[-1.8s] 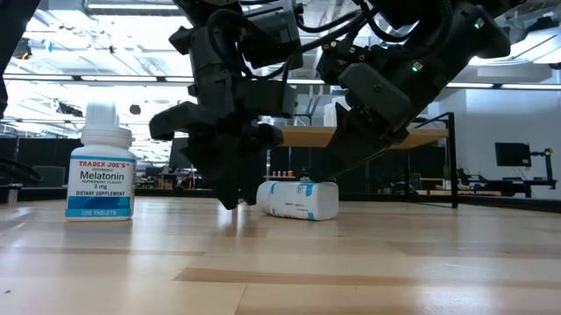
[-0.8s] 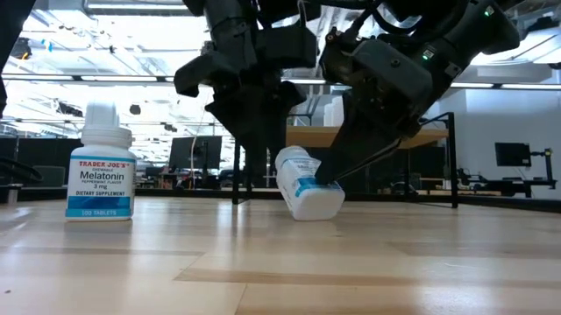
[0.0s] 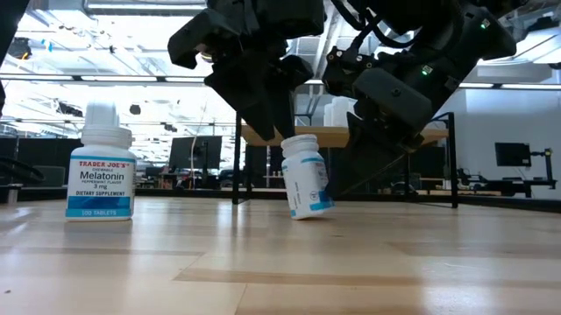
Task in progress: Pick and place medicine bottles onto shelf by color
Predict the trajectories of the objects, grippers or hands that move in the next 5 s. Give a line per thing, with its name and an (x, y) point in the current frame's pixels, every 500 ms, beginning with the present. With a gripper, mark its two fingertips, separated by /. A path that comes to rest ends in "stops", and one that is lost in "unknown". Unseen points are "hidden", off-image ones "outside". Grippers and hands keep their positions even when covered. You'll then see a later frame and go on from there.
robot's left gripper: (287, 140)/(267, 140) (298, 117)/(280, 117) (245, 128)/(227, 126) (248, 166)/(238, 167) (247, 177)/(245, 179) (278, 163)/(289, 160) (288, 161)/(305, 158) (272, 161)/(286, 164) (274, 160)/(285, 167) (250, 160)/(255, 161) (274, 158)/(287, 158)
robot's right gripper: (327, 193)/(330, 192) (332, 195)/(334, 195) (370, 178)/(371, 178) (385, 180)/(386, 179) (421, 163)/(422, 162) (455, 41)/(450, 51) (452, 55)/(448, 63) (447, 66)/(444, 72) (447, 71)/(445, 76) stops

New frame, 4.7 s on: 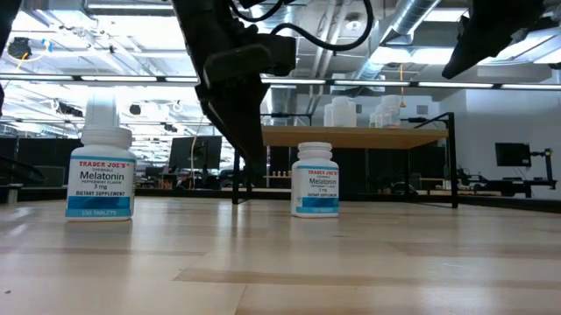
white melatonin bottle with blue label: (315, 180) (316, 175) (317, 169) (316, 144) (303, 68) (279, 95) (278, 105) (282, 110) stops
robot's left gripper: (250, 160)/(257, 162) (285, 180)/(297, 187) (316, 172)/(331, 178) (321, 135)/(324, 136) (308, 61)/(307, 63) (281, 92)/(280, 92) (282, 107)/(281, 106) (285, 114)/(283, 113) (286, 111)/(284, 111) (284, 76)/(282, 77) (224, 43)/(213, 28)
robot's right gripper: (447, 70)/(445, 76) (448, 71)/(445, 76) (448, 70)/(445, 76) (448, 70)/(445, 76) (446, 69)/(444, 75) (442, 65)/(439, 72) (429, 71)/(429, 77) stops

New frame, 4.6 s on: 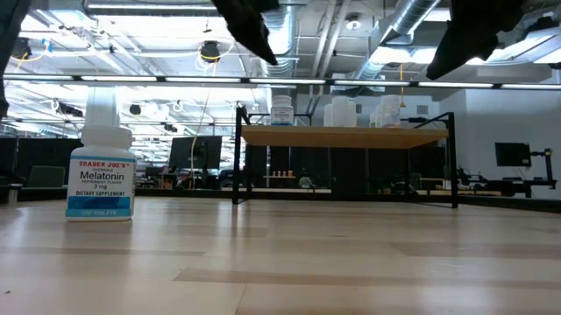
white melatonin bottle with blue label: (102, 174) (102, 174) (102, 174) (102, 174) (102, 174) (103, 174) (107, 174) (149, 140) (235, 72) (274, 55) (275, 75)
robot's left gripper: (277, 66)/(273, 64) (208, 39)/(196, 21) (131, 38)/(110, 10) (73, 87)/(45, 63) (61, 169)/(17, 158) (91, 215)/(52, 219) (132, 196)/(104, 198) (142, 184)/(134, 182) (265, 68)/(265, 61) (277, 62)/(281, 59) (286, 89)/(287, 88)
robot's right gripper: (429, 71)/(429, 77) (429, 71)/(429, 77) (423, 65)/(423, 72) (421, 62)/(421, 69) (422, 63)/(422, 70) (423, 64)/(423, 71) (423, 64)/(423, 71) (423, 64)/(423, 71) (424, 66)/(423, 72) (425, 66)/(424, 72) (435, 72)/(433, 78)

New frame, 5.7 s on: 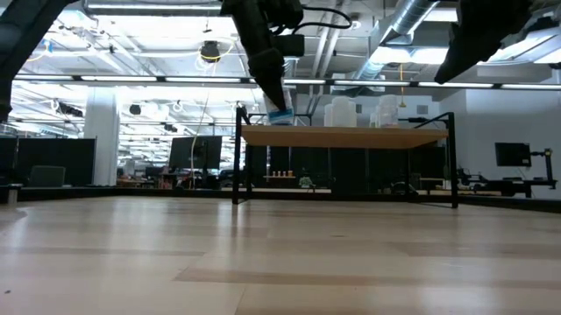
robot's left gripper: (283, 110)/(282, 109) (283, 110)/(282, 110) (287, 107)/(287, 109) (301, 84)/(301, 89) (277, 68)/(268, 66) (258, 81)/(248, 71) (272, 105)/(264, 101) (278, 108)/(272, 108) (282, 107)/(277, 107) stops

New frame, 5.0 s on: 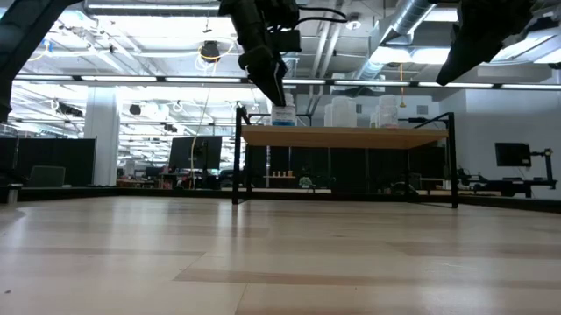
robot's left gripper: (284, 106)/(279, 106) (284, 99)/(278, 99) (228, 93)/(218, 87) (198, 50)/(176, 26) outside outside outside outside outside (41, 115)/outside outside

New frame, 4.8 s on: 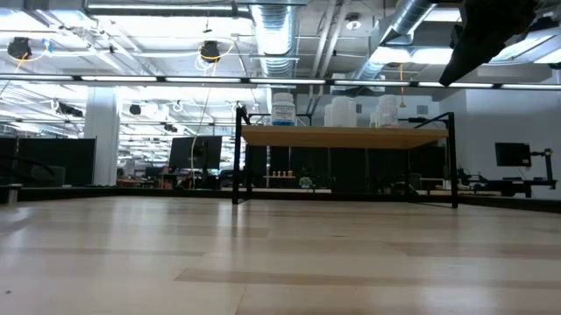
white melatonin bottle with blue label: hidden hidden hidden (88, 171) (205, 175) (229, 176) (229, 176) (238, 176) (267, 177) (286, 178) (295, 179)
robot's left gripper: outside outside outside (65, 190)/(65, 190) (189, 188)/(189, 188) (116, 157)/(116, 157) (137, 140)/(137, 140) (211, 209)/(211, 209) (274, 205)/(274, 205) (294, 211)/(294, 211) (304, 202)/(304, 202)
robot's right gripper: (445, 78)/(442, 84) (444, 77)/(441, 83) (444, 77)/(442, 83) (444, 77)/(442, 83) (448, 78)/(445, 84) (447, 78)/(444, 84) (448, 78)/(444, 84) (453, 89)/(449, 94) (454, 92)/(451, 97) stops

